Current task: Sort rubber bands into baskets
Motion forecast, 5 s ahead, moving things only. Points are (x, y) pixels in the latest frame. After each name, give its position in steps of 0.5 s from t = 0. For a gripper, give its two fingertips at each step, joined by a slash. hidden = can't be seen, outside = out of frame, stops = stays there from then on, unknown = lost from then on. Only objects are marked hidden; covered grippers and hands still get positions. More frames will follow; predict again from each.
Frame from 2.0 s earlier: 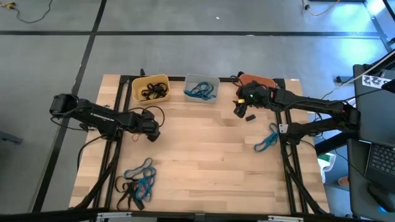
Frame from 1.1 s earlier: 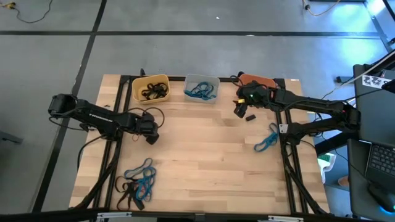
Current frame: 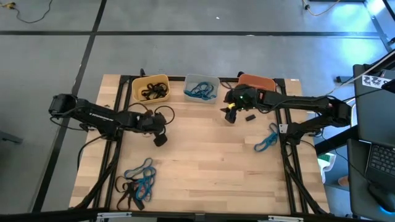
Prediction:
thin red rubber band: (147, 133) (175, 126) (185, 128) (187, 126) (186, 126) (186, 126) (187, 127) hidden hidden hidden hidden
robot's left gripper: (165, 128)/(165, 128) (176, 128)/(176, 128) (184, 127)/(184, 127) (188, 124)/(188, 124) (189, 120)/(189, 120) (188, 121)/(188, 121) (187, 121)/(187, 124) (179, 126)/(181, 132) stops
robot's right gripper: (220, 110)/(223, 103) (203, 128)/(204, 120) (190, 131)/(191, 123) (186, 129)/(187, 121) (182, 132)/(183, 123) (181, 129)/(181, 129) (185, 126)/(185, 126) (199, 119)/(199, 119) (224, 103)/(224, 102) (243, 86)/(243, 86) (248, 84)/(249, 84)

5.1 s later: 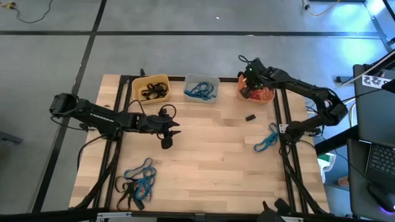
small black rubber band: (251, 118) (251, 118) (251, 118) (251, 118) hidden hidden hidden (216, 121) (208, 122) (206, 122) (203, 120)
robot's left gripper: (180, 126)/(181, 132) (180, 126)/(181, 132) (180, 126)/(181, 132) (180, 126)/(181, 132) (180, 126)/(181, 132) (180, 126)/(181, 132) (187, 125)/(188, 131) (194, 121)/(196, 127) (207, 121)/(208, 127) (208, 120)/(208, 122) (207, 120)/(207, 120)
robot's right gripper: (249, 85)/(249, 85) (249, 90)/(251, 88) (252, 100)/(257, 95) (249, 111)/(253, 104) (251, 119)/(253, 113) (251, 120)/(251, 117) (241, 118)/(241, 118) (215, 123)/(215, 123) (207, 122)/(207, 121) (207, 123)/(207, 122) (207, 126)/(208, 123)

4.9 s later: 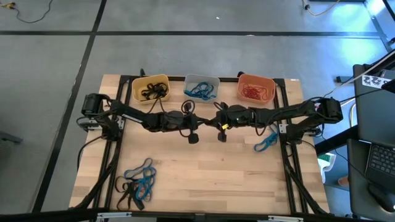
small black rubber band: (205, 121) (194, 116) hidden hidden hidden hidden hidden hidden (155, 91) stops
robot's left gripper: (207, 120)/(207, 121) (196, 115)/(196, 115) (168, 90)/(168, 90) (158, 83)/(159, 83) (154, 90)/(158, 92) (157, 92)/(160, 95) (156, 93)/(160, 96) (176, 111)/(177, 116) (184, 127)/(183, 133) (177, 153)/(175, 159) (150, 154)/(151, 159)
robot's right gripper: (207, 124)/(207, 123) (220, 130)/(221, 123) (220, 134)/(221, 128) (218, 134)/(219, 127) (218, 134)/(219, 127) (218, 134)/(219, 127) (217, 134)/(218, 127) (217, 133)/(218, 127) (217, 133)/(218, 127) (217, 133)/(218, 126) (215, 131)/(215, 124)

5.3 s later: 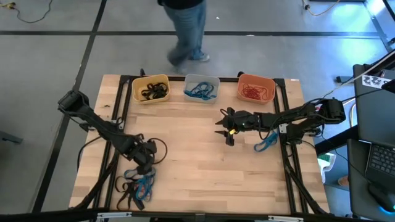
blue rubber band: (139, 168) (139, 167) (148, 160) (165, 148) (182, 136) (189, 131) (191, 135) (190, 135) (193, 129) (200, 110) (209, 87)
robot's left gripper: (147, 153)/(149, 159) (148, 157)/(149, 159) (164, 146)/(164, 146) (184, 133)/(184, 133) (191, 126)/(191, 126) (193, 127)/(193, 127) (193, 127)/(193, 127) (193, 127)/(193, 127) (186, 127)/(187, 134) (173, 130)/(175, 136) (175, 130)/(176, 136)
robot's right gripper: (215, 132)/(215, 124) (215, 132)/(215, 124) (215, 132)/(215, 124) (211, 130)/(213, 121) (198, 141)/(198, 126) (188, 144)/(186, 128) (187, 142)/(186, 134) (186, 137)/(186, 137) (188, 131)/(188, 130) (198, 101)/(198, 100) (206, 82)/(206, 82)

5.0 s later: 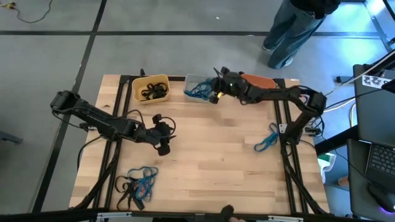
blue rubber band: (143, 175) (143, 175) (143, 175) (143, 175) (143, 175) (143, 175) (143, 175) (154, 167) (164, 158) (174, 151) (182, 147)
blue rubber band: (144, 189) (144, 189) (144, 189) (144, 189) (144, 189) (144, 189) (144, 189) (150, 182) (156, 175) (161, 169) (162, 167)
robot's left gripper: (175, 130)/(176, 136) (175, 128)/(177, 133) (175, 128)/(177, 134) (175, 137)/(176, 144) (165, 154)/(165, 161) (157, 162)/(158, 168) (155, 164)/(156, 170) (157, 163)/(157, 166) (169, 152)/(169, 153) (187, 136)/(187, 137) (192, 132)/(192, 133)
robot's right gripper: (206, 82)/(206, 82) (211, 89)/(212, 87) (213, 94)/(216, 86) (212, 125)/(214, 117) (209, 141)/(209, 132) (207, 140)/(207, 131) (207, 139)/(206, 130) (206, 138)/(206, 129) (205, 138)/(206, 129) (205, 138)/(205, 129) (199, 146)/(198, 134)

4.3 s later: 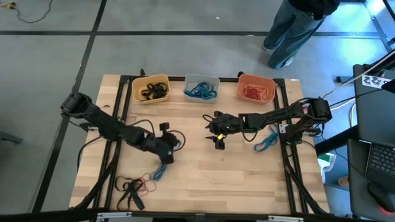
blue rubber band: (170, 153) (179, 149) (187, 145) (192, 143) (194, 142) (195, 142) (197, 137) (199, 126) (200, 112) (201, 98) (202, 90)
blue rubber band: (160, 170) (162, 168) (163, 165) stops
robot's left gripper: (180, 141)/(180, 142) (192, 133)/(192, 133) (194, 134)/(194, 134) (199, 135)/(199, 136) (200, 135)/(200, 136) (199, 135)/(200, 136) (192, 138)/(192, 145) (187, 138)/(187, 144) (186, 135)/(187, 141) stops
robot's right gripper: (205, 138)/(205, 129) (203, 142)/(202, 132) (193, 146)/(191, 132) (192, 148)/(189, 134) (192, 149)/(190, 143) (191, 146)/(191, 145) (191, 144)/(191, 143) (194, 122)/(194, 121) (199, 90)/(199, 89) (207, 79)/(207, 78) (210, 86)/(214, 79)

